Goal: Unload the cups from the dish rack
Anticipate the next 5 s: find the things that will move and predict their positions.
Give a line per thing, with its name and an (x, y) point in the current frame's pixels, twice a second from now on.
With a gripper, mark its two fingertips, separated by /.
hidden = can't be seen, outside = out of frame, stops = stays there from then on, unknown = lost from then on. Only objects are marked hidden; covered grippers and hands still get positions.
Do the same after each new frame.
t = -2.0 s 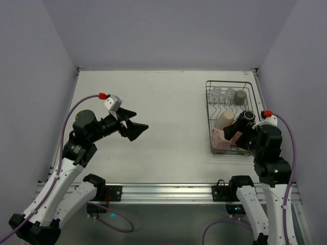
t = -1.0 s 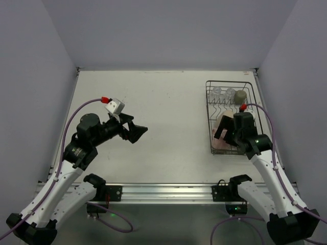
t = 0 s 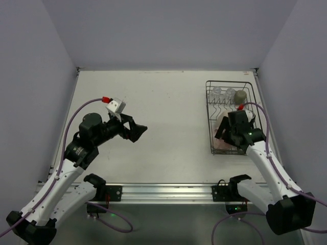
pale pink mug: (221, 138) (215, 123) (182, 116) (174, 119) (167, 117) (147, 106) (111, 103) (107, 101) stops
robot's left gripper: (133, 118)/(147, 127) (148, 122)/(156, 128) (166, 127)/(169, 131) (169, 125)/(170, 128) (169, 123)/(169, 123) (151, 111)/(152, 111) (118, 105)/(119, 105) (111, 103)/(115, 102) (104, 98)/(117, 94) (132, 96)/(148, 98) (142, 115)/(155, 123)
robot's right gripper: (219, 135)/(233, 141) (220, 120)/(234, 126) (186, 113)/(193, 115) (177, 118)/(181, 120) (174, 116)/(176, 118) (178, 115)/(185, 115) (186, 122)/(199, 123) (187, 126)/(201, 126) (196, 120)/(212, 122) (227, 114)/(245, 123) (232, 123)/(248, 133)

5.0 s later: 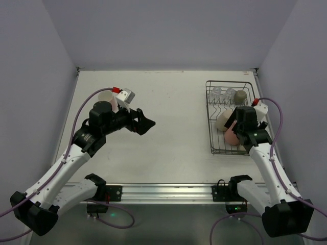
salmon tumbler: (233, 135) (233, 134) (235, 130) (216, 112) (192, 117) (180, 112) (154, 96) (129, 100) (129, 101) (128, 99) (127, 98)
robot's left gripper: (141, 114)/(154, 122) (142, 117)/(155, 125) (148, 118)/(158, 125) (171, 124)/(177, 129) (179, 118)/(182, 122) (179, 118)/(179, 118) (157, 98)/(158, 98) (135, 101)/(136, 101) (129, 104)/(138, 106) (124, 97)/(139, 100) (127, 86)/(146, 88)
robot's right gripper: (232, 123)/(249, 133) (233, 125)/(245, 132) (238, 122)/(249, 129) (220, 110)/(230, 114) (198, 114)/(204, 113) (187, 118)/(192, 117) (194, 119)/(206, 121) (196, 122)/(209, 124) (196, 120)/(210, 122) (203, 113)/(220, 117) (220, 110)/(237, 118)

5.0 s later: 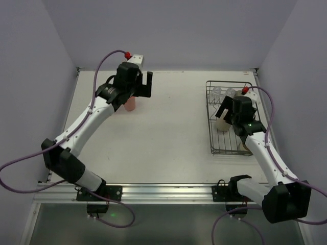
beige tumbler: (224, 120) (224, 120) (223, 111) (203, 113) (185, 113) (170, 107) (149, 102) (147, 102) stops
robot's left gripper: (130, 87)/(149, 89) (152, 122)/(166, 128) (166, 121)/(175, 126) (181, 119)/(186, 122) (186, 119)/(186, 119) (176, 98)/(176, 98) (155, 107)/(156, 108) (147, 104)/(154, 106) (143, 94)/(159, 98) (140, 101)/(156, 110) (140, 122)/(153, 134)
robot's right gripper: (220, 111)/(237, 118) (221, 113)/(235, 120) (226, 108)/(236, 113) (204, 110)/(210, 112) (193, 115)/(198, 116) (198, 114)/(208, 117) (201, 117)/(214, 121) (201, 118)/(214, 122) (203, 115)/(217, 119) (226, 110)/(242, 119) (245, 111)/(261, 122)

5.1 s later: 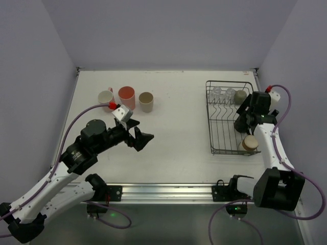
black mug with cream interior: (245, 121) (244, 121) (243, 120) (236, 113) (221, 111) (195, 116) (186, 116) (177, 104) (173, 102) stops
robot's left gripper: (140, 123)/(153, 135) (141, 123)/(154, 135) (141, 123)/(155, 134) (150, 125)/(163, 134) (178, 123)/(186, 128) (190, 115)/(195, 119) (191, 116)/(191, 116) (182, 104)/(183, 104) (179, 105)/(180, 106) (171, 100)/(180, 104) (171, 91)/(185, 97)
robot's right gripper: (244, 111)/(260, 122) (239, 113)/(254, 122) (240, 113)/(253, 120) (235, 105)/(248, 114) (221, 103)/(232, 109) (197, 112)/(203, 114) (194, 110)/(199, 112) (204, 106)/(215, 112) (207, 111)/(220, 116) (210, 114)/(224, 120) (223, 115)/(237, 123)

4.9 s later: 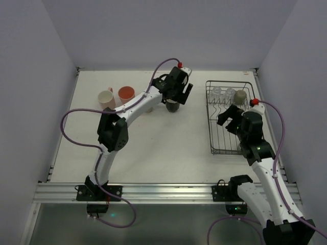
cream cup with brown band: hidden (248, 144) (248, 144) (248, 144) (246, 142) (233, 120) (196, 117) (180, 127) (157, 122) (126, 127) (120, 129)
robot's left gripper: (170, 94)/(184, 100) (160, 98)/(175, 106) (141, 123)/(154, 135) (137, 125)/(150, 137) (137, 125)/(151, 137) (149, 127)/(162, 137) (174, 128)/(182, 134) (180, 126)/(182, 128) (164, 122)/(165, 122) (127, 128)/(127, 128) (118, 127)/(128, 127)
robot's right gripper: (220, 115)/(234, 122) (240, 122)/(255, 134) (248, 131)/(261, 144) (246, 134)/(260, 147) (244, 134)/(254, 143) (236, 116)/(246, 125) (198, 118)/(203, 119) (187, 128)/(188, 127) (187, 126)/(192, 126) (191, 127)/(201, 128) (192, 128)/(203, 129)

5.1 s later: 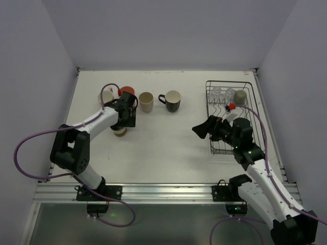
small clear glass: (215, 94) (215, 94) (215, 94) (215, 94) (215, 94) (198, 102) (177, 115) (166, 116) (152, 120) (140, 133) (139, 134)
robot's left gripper: (116, 125)/(129, 126) (121, 106)/(138, 108) (132, 119)/(147, 126) (133, 119)/(148, 126) (133, 120)/(147, 126) (150, 116)/(158, 120) (168, 120)/(172, 122) (171, 120)/(171, 120) (151, 125)/(151, 125) (138, 133)/(143, 135) (135, 120)/(151, 124)
robot's right gripper: (193, 128)/(205, 129) (210, 107)/(220, 111) (218, 88)/(226, 92) (213, 89)/(223, 93) (214, 90)/(222, 93) (203, 95)/(210, 97) (179, 119)/(182, 118) (173, 119)/(176, 119) (182, 114)/(195, 116) (187, 113)/(203, 115) (215, 97)/(229, 103)

